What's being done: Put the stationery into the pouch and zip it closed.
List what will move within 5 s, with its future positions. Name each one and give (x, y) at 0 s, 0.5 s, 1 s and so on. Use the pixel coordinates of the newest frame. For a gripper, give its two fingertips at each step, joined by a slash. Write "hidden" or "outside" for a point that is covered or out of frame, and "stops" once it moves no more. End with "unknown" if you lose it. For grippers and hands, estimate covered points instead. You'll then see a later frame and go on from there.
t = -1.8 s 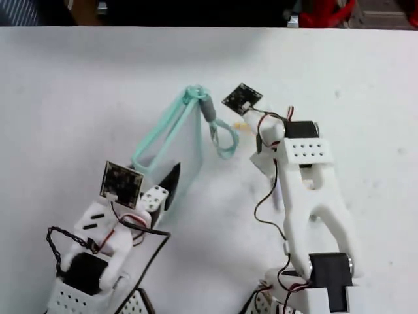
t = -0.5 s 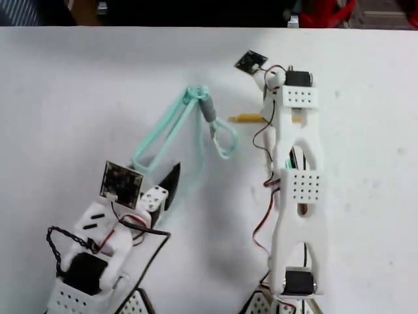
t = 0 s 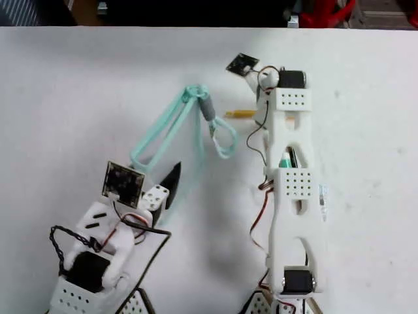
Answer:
yellow pen: (262, 115) (262, 115) (272, 111) (282, 107) (292, 103) (290, 117) (287, 123) (274, 124) (241, 106) (208, 89) hidden
right gripper: (268, 120)/(265, 111) (263, 120)/(261, 111) (270, 115)/(271, 106) (278, 110)/(281, 102) (285, 105)/(291, 97) (281, 113)/(289, 106) (278, 119)/(287, 113) (262, 115)/(272, 109) (230, 104)/(243, 97) (199, 92)/(215, 86) (191, 103)/(215, 89)

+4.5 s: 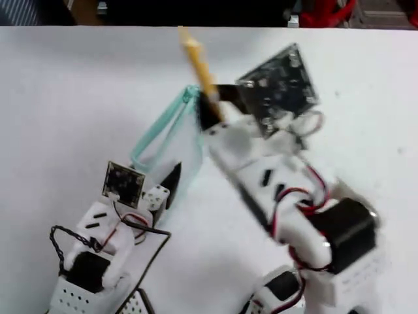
right gripper: (199, 92)/(215, 86) (191, 103)/(215, 89) (184, 114)/(214, 92) (176, 126)/(214, 96) (266, 137)/(294, 131) (277, 173)/(300, 167) (277, 174)/(301, 168) (281, 175)/(305, 170) stops

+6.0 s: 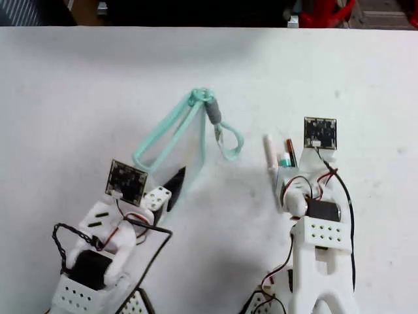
right gripper: (283, 174)/(307, 169) (283, 174)/(307, 169) (283, 174)/(307, 169) (283, 174)/(307, 169) (283, 174)/(307, 169) (283, 174)/(307, 169) (283, 174)/(307, 169) (280, 177)/(304, 172) (275, 180)/(297, 174) (272, 179)/(294, 172) (272, 172)/(294, 166)

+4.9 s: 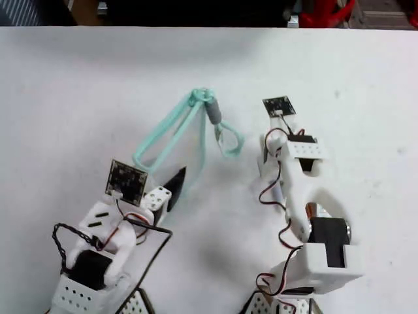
green and white glue stick: hidden hidden (287, 177) (285, 174) (289, 162) (254, 126) (190, 77) (142, 87) (147, 114) hidden hidden
right gripper: (272, 172)/(294, 166) (275, 171)/(295, 166) (280, 169)/(298, 165) (277, 168)/(292, 165) (280, 154)/(295, 152) (242, 120)/(260, 113) (176, 78)/(198, 63) (129, 90)/(149, 78) (133, 116)/(151, 102) (169, 133)/(187, 121) (216, 148)/(236, 139)

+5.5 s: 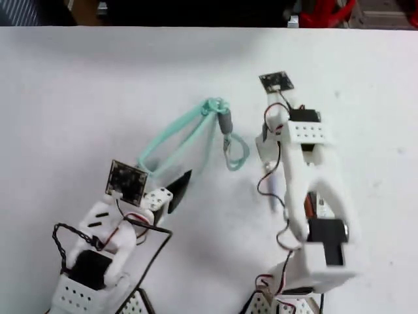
pink and lavender pen: (270, 173) (272, 162) (273, 152) (268, 141) (236, 127) (203, 113) (168, 101) (145, 104) (146, 118) hidden hidden
right gripper: (263, 162)/(284, 157) (264, 152)/(282, 147) (266, 141)/(279, 138) (260, 130)/(271, 127) (226, 116)/(239, 109) (192, 101)/(208, 92) (153, 90)/(171, 79) (130, 97)/(146, 87) (164, 111)/(190, 96) (237, 127)/(277, 108) (313, 182)/(338, 175)

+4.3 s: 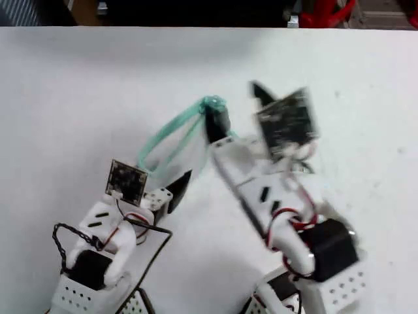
pale blue wrapped eraser: hidden (321, 202) (321, 202) hidden hidden (219, 117) (184, 116) (168, 127) (159, 128) (153, 128) (187, 122)
right gripper: (207, 105)/(253, 82) (283, 160)/(314, 149) (314, 193)/(335, 187) (314, 184)/(331, 179) (314, 157)/(328, 153) (224, 116)/(242, 105) (167, 105)/(183, 92) (152, 117)/(165, 105) (140, 116)/(153, 104) (136, 118)/(149, 107) (174, 135)/(199, 116)

